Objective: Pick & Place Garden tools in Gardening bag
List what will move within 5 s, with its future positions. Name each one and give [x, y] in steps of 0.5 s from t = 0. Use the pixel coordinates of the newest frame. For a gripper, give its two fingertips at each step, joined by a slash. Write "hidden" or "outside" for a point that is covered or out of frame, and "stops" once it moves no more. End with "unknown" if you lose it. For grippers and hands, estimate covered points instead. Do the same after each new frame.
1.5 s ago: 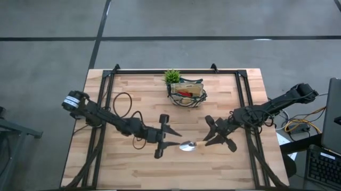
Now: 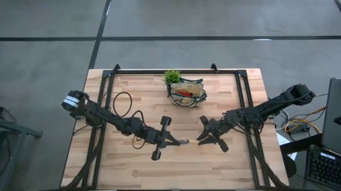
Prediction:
metal trowel with wooden handle: [187, 142] [187, 142] [187, 143] [187, 140] [185, 135] [187, 110] [188, 98] [187, 98] [186, 100] stops
robot's left gripper: [180, 145]/[180, 145] [182, 143]/[181, 147] [182, 141]/[181, 146] [183, 139]/[183, 140] [182, 133]/[182, 133] [185, 106]/[185, 107] [184, 95]/[184, 95] [185, 94]/[185, 94] [185, 95]/[185, 95] [185, 100]/[185, 101] [187, 101]/[188, 102]
robot's right gripper: [197, 143]/[197, 141] [198, 143]/[197, 141] [198, 143]/[197, 142] [198, 143]/[196, 141] [200, 145]/[197, 138] [200, 140]/[199, 134] stops

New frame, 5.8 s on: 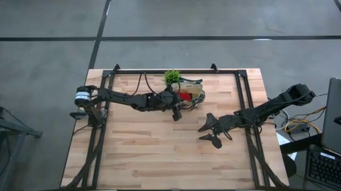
robot's left gripper: [185, 101]/[186, 105] [185, 100]/[187, 107] [179, 112]/[179, 113] [161, 114]/[161, 115] [147, 112]/[147, 113] [140, 112]/[140, 113] [135, 112]/[135, 112] stops
robot's right gripper: [199, 138]/[198, 132] [199, 137]/[198, 131] [198, 130]/[197, 130] [202, 124]/[202, 124] [212, 120]/[212, 120] [214, 117]/[214, 117] stops

